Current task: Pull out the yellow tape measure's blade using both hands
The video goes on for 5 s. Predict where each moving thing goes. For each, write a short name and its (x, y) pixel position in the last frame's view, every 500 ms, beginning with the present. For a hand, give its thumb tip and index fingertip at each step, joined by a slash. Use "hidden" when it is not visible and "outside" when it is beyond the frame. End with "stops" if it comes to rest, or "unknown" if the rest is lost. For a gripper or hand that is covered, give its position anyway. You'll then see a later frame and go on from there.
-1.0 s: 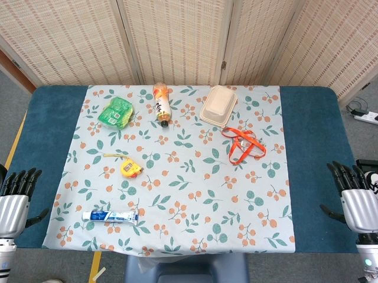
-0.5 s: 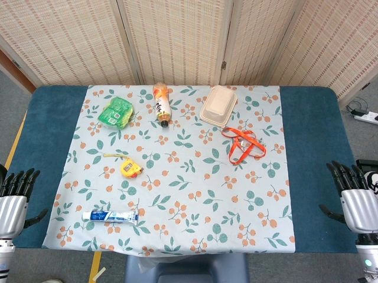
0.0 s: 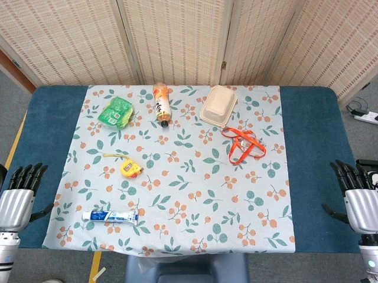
yellow tape measure: (131, 169) (131, 169) (131, 169) (131, 169) (131, 169) (132, 170) (140, 170) (152, 173) (163, 175) (172, 180) (174, 181)
left robot hand: (53, 204)/(47, 166) (92, 185)/(99, 149) (110, 180)/(123, 150) (120, 180)/(136, 155) (123, 179)/(137, 159) (127, 178)/(137, 162) (136, 180)/(144, 162) (149, 183)/(157, 164) (160, 187)/(168, 165) (168, 190)/(177, 170) (170, 192)/(179, 171)
right robot hand: (322, 204)/(330, 163) (323, 204)/(330, 162) (325, 205)/(333, 163) (325, 207)/(334, 164) (325, 207)/(334, 166) (323, 207)/(331, 165) (302, 204)/(305, 164) (254, 200)/(247, 170) (212, 195)/(206, 174) (195, 189)/(190, 173) (192, 188)/(187, 175)

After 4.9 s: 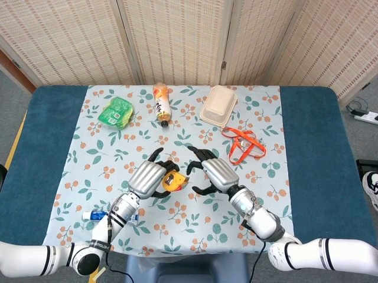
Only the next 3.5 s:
yellow tape measure: (174, 181) (175, 181) (174, 181) (173, 181) (173, 181) (172, 180) (162, 177) (146, 172)
left robot hand: (170, 192)/(178, 171) (170, 192)/(179, 171) (170, 192)/(179, 171) (169, 192)/(177, 171) (169, 192)/(178, 171) (168, 191)/(176, 170) (158, 187)/(165, 167) (142, 183)/(149, 162)
right robot hand: (193, 187)/(187, 175) (192, 189)/(188, 177) (192, 189)/(190, 180) (192, 188)/(192, 183) (192, 188)/(194, 184) (195, 187)/(198, 183) (205, 185)/(208, 181) (221, 185)/(224, 180)

